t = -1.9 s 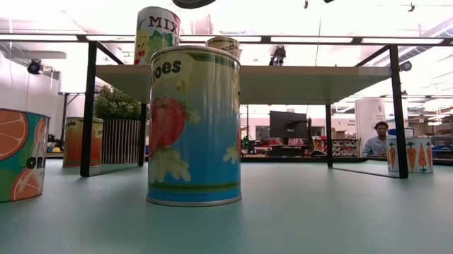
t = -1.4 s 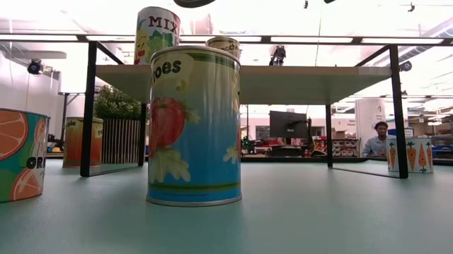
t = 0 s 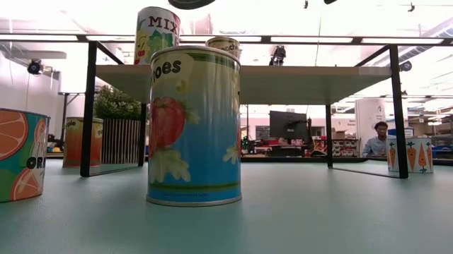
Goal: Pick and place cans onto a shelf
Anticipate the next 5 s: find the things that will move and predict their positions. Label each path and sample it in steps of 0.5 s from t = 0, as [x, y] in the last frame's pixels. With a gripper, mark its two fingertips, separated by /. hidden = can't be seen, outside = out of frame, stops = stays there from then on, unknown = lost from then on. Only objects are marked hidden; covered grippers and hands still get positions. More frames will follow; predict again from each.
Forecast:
green oranges can: [191, 1] hidden hidden hidden [243, 23] [241, 27] [239, 31] [237, 33] [234, 34] stops
left gripper: outside outside outside outside [221, 10]/[247, 0] [221, 17]/[247, 0] [221, 25]/[247, 5] [220, 31]/[248, 13] [217, 32]/[247, 16] [217, 31]/[247, 17] [215, 28]/[250, 16]

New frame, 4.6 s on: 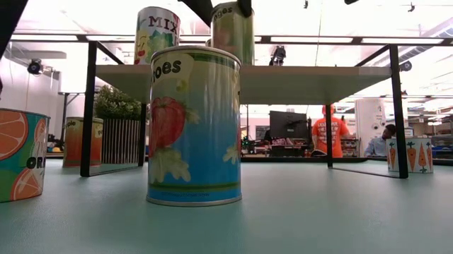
right gripper: outside outside outside outside outside outside [292, 1]/[294, 6] outside [299, 5]/[302, 10] [298, 9]/[301, 14] [295, 13]/[298, 18]

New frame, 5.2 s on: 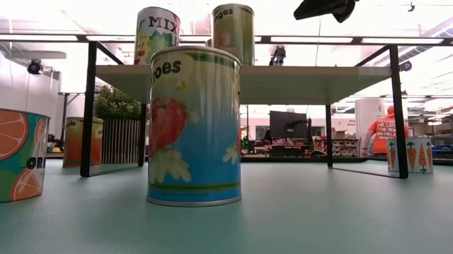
green oranges can: [234, 35] [234, 35] [222, 34] [217, 33] [217, 33] [217, 32] [220, 29] [228, 31] [227, 31] [223, 29] [223, 29]
right gripper: [294, 14]/[297, 19] [267, 37]/[270, 42] [246, 37]/[249, 42] outside outside outside [228, 4]/[232, 9] [236, 4]/[239, 9] [235, 4]/[238, 8] [230, 2]/[233, 7] [232, 4]/[234, 9]

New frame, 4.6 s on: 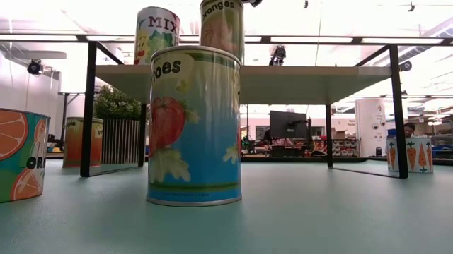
right gripper: [229, 2]/[232, 6] [232, 5]/[235, 9] [226, 7]/[229, 11] outside outside [226, 25]/[229, 30] [225, 42]/[228, 47] [225, 40]/[228, 44] [224, 30]/[226, 34] outside outside

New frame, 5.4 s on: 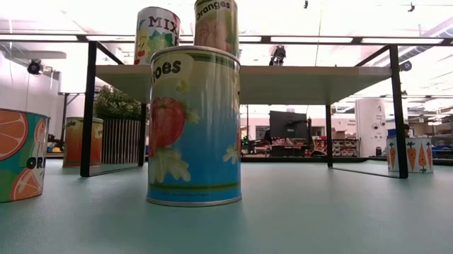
red-orange pineapple can: [84, 143] [84, 143] [84, 143] [84, 143] [84, 143] [84, 143] [84, 143] [84, 143] [85, 143] [85, 139] [84, 130]
left gripper: outside [92, 20]/[120, 1] [64, 42]/[90, 23] [50, 71]/[83, 60] [52, 86]/[86, 79] [58, 99]/[92, 93] [64, 112]/[98, 107] [66, 117]/[100, 113] [68, 121]/[101, 119] [70, 120]/[103, 119] [70, 110]/[103, 111]

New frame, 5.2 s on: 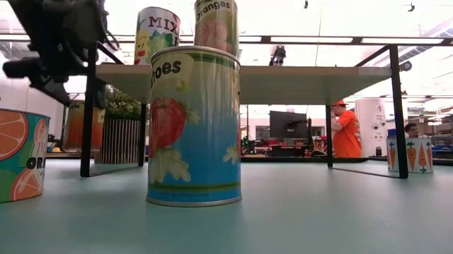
red-orange pineapple can: [84, 126] [110, 66] hidden hidden hidden [302, 0] [300, 13] [297, 29] [296, 38] stops
left gripper: [71, 106]/[103, 108] [93, 44]/[125, 50] outside outside outside outside outside outside [279, 25]/[308, 12] [279, 13]/[311, 0] outside

